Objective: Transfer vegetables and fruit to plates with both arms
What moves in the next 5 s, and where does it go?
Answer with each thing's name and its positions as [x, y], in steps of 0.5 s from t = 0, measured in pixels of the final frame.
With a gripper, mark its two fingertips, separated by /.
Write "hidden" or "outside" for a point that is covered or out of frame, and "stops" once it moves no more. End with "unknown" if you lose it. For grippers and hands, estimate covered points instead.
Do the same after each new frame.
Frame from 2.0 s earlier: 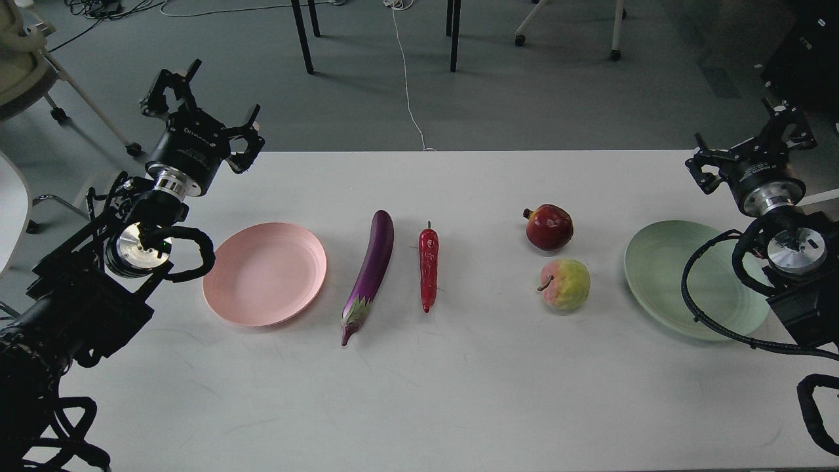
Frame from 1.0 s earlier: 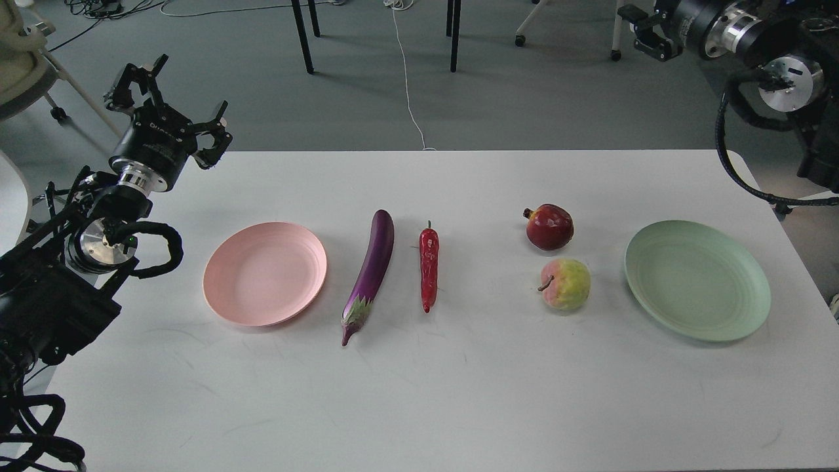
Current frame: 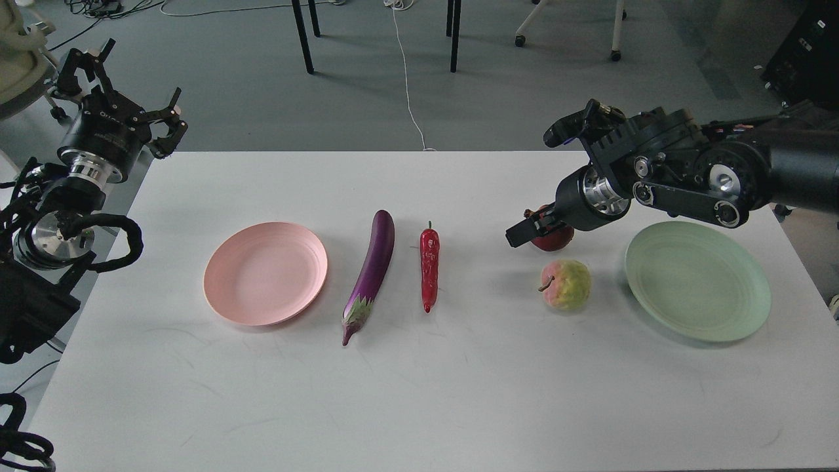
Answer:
pink and green apple: [565, 285] [565, 285] [599, 235] [706, 300] [718, 315] [716, 322] [716, 316] stops
robot's left gripper: [111, 43]/[175, 86] [110, 48]/[174, 90] [103, 46]/[167, 90] [95, 46]/[159, 90] [87, 47]/[152, 91] [86, 46]/[151, 90] [89, 47]/[153, 91] [86, 50]/[151, 94] [88, 50]/[153, 93] stops
robot's right gripper: [513, 244]/[554, 224] [542, 284]/[574, 268] [579, 238]/[601, 228] [679, 290]/[708, 280] [690, 318]/[740, 301] [682, 278]/[733, 262] [565, 214]/[609, 194] [529, 232]/[570, 210] [525, 249]/[565, 227] [524, 243]/[565, 222] [525, 235]/[553, 221]

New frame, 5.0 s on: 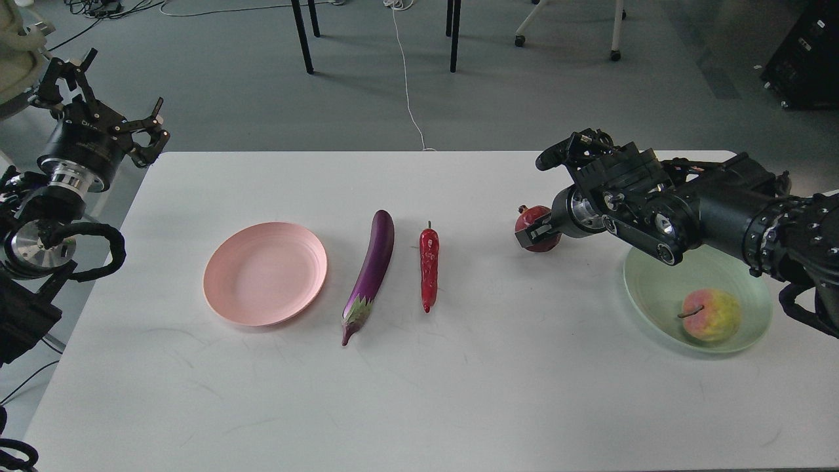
dark red pomegranate: [537, 228] [562, 211] [675, 240] [687, 271] stops
robot's left gripper: [93, 53]/[157, 96] [92, 51]/[156, 95] [91, 48]/[155, 92] [93, 45]/[157, 90] [96, 23]/[159, 73] [227, 43]/[245, 104] [417, 143]/[378, 152] [425, 235]/[387, 208] [398, 251]/[363, 229] [384, 261]/[366, 248] [404, 266]/[396, 260]
robot's right gripper: [525, 235]/[553, 221] [542, 218]/[567, 204] [655, 240]/[686, 228] [669, 272]/[717, 254] [629, 181]/[679, 178] [610, 12]/[617, 65] outside/[670, 47] [735, 103]/[670, 135] stops

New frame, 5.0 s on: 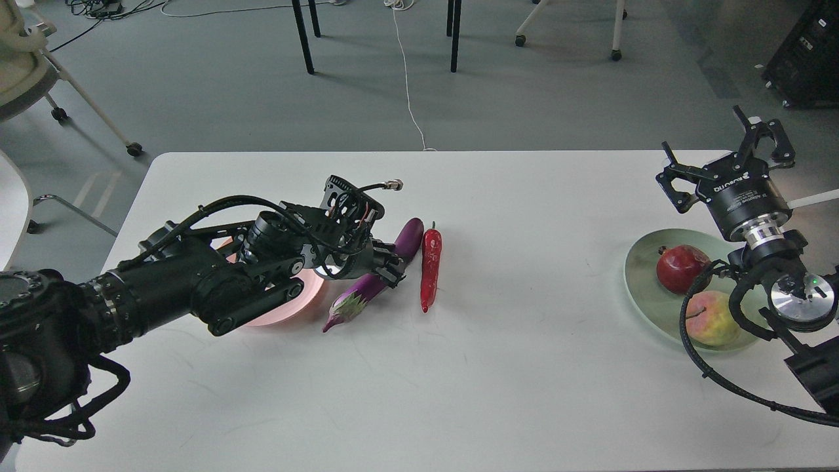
purple eggplant: [379, 275] [374, 202] [257, 258] [252, 275] [257, 278] stops
red chili pepper: [430, 267] [431, 267] [431, 267] [431, 267] [431, 267] [432, 268] [433, 269] [435, 270] [412, 253] [309, 239] [284, 262]
robot's left gripper: [404, 266]/[396, 260] [405, 192]/[396, 186] [269, 248]/[255, 242] [283, 258]/[246, 243] [375, 207]/[340, 186] [465, 260]/[435, 233] [447, 293]/[420, 267] [439, 280]/[431, 273] [438, 252]/[432, 246] [310, 242]/[303, 236] [296, 267]/[280, 256]
robot's right gripper: [732, 109]/[667, 141] [733, 108]/[668, 140] [732, 107]/[667, 140] [738, 98]/[671, 132] [757, 104]/[688, 136] [774, 112]/[703, 143] [773, 112]/[701, 143] [772, 111]/[701, 143] [772, 108]/[701, 140] [766, 109]/[696, 142] [765, 104]/[694, 137]

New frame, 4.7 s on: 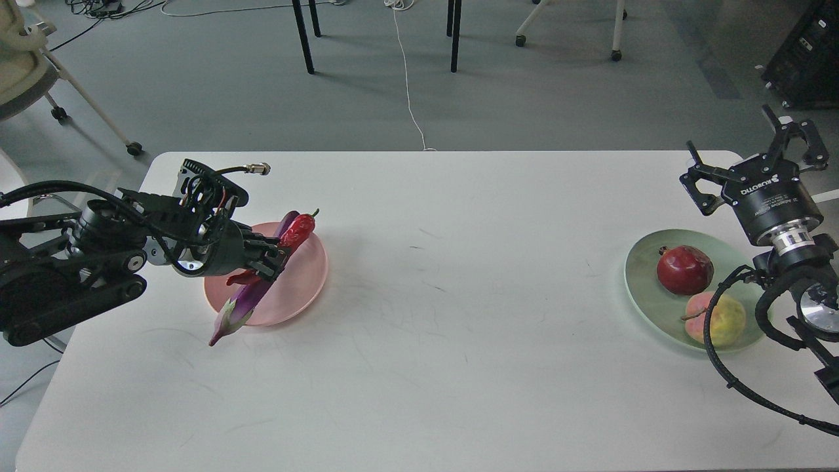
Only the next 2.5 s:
red chili pepper: [277, 252] [289, 269] [296, 278] stops
robot's left gripper: [287, 256]/[279, 251] [305, 279]/[279, 260] [306, 238]/[266, 225] [308, 30]/[311, 88] [183, 29]/[241, 73] unknown
robot's right gripper: [761, 107]/[691, 140] [764, 104]/[693, 138] [775, 90]/[702, 123] [793, 26]/[717, 67] [738, 23]/[667, 62] unknown

